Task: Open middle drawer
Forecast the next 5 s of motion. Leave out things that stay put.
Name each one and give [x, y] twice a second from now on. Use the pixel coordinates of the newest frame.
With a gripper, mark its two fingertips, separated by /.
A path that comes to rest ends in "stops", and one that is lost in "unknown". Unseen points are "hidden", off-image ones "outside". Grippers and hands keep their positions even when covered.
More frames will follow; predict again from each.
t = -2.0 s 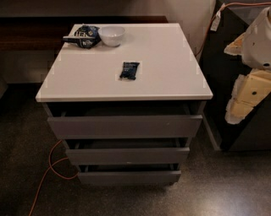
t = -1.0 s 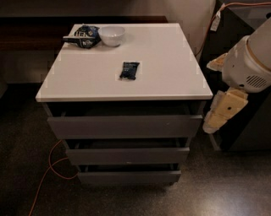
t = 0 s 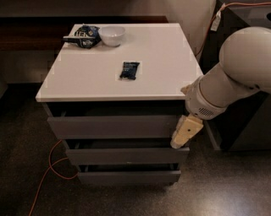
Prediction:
robot gripper: [181, 90]/[174, 147] [173, 94]/[166, 151] [167, 98]/[163, 155] [163, 104]/[159, 160] [155, 117]/[152, 172] [149, 126]/[147, 179] [147, 129]/[144, 179] [146, 133]/[145, 180] [143, 136]/[144, 180] [142, 137]/[144, 179] [142, 136]/[144, 175]

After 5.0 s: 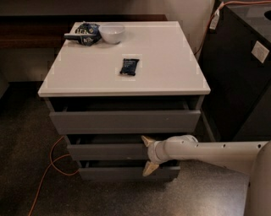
gray drawer: [128, 148] [128, 148] [128, 149] [128, 151] [128, 153] stops
robot gripper: [142, 136]/[144, 175] [142, 139]/[144, 167] [143, 142]/[143, 159] [143, 146]/[143, 156] [142, 150]/[142, 159] [142, 153]/[142, 161] [141, 152]/[141, 161] [141, 153]/[141, 164] [141, 154]/[141, 173] [144, 151]/[143, 185] [146, 148]/[144, 182]

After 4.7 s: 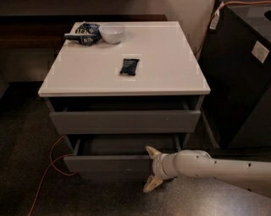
gray drawer: [128, 154] [128, 154] [128, 154] [128, 154] [128, 154] [128, 154] [128, 155] [128, 156] [128, 158] [128, 160] [128, 162]
robot gripper: [147, 147]/[144, 192] [146, 149]/[143, 178] [147, 151]/[145, 164] [147, 151]/[147, 154] [148, 149]/[147, 151] [147, 148]/[147, 150] [146, 150]/[146, 152] [145, 153]/[145, 155] [142, 157]/[142, 159] [139, 161]/[139, 164] [136, 165]/[136, 168]

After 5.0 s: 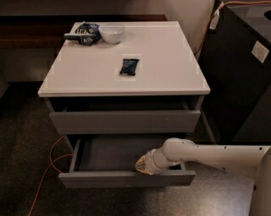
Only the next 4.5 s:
gray drawer: [128, 162] [128, 163] [128, 163] [128, 164] [128, 165] [128, 167] [128, 167] [128, 169] [128, 172] [128, 175]
robot gripper: [136, 165]/[136, 168] [136, 166]/[136, 169] [136, 167]/[136, 170] [136, 167]/[136, 170] [136, 170]/[137, 173] [137, 173]/[138, 176] [138, 173]/[139, 176] [139, 176]/[140, 179] [140, 181]/[141, 185] [141, 186]/[142, 190]

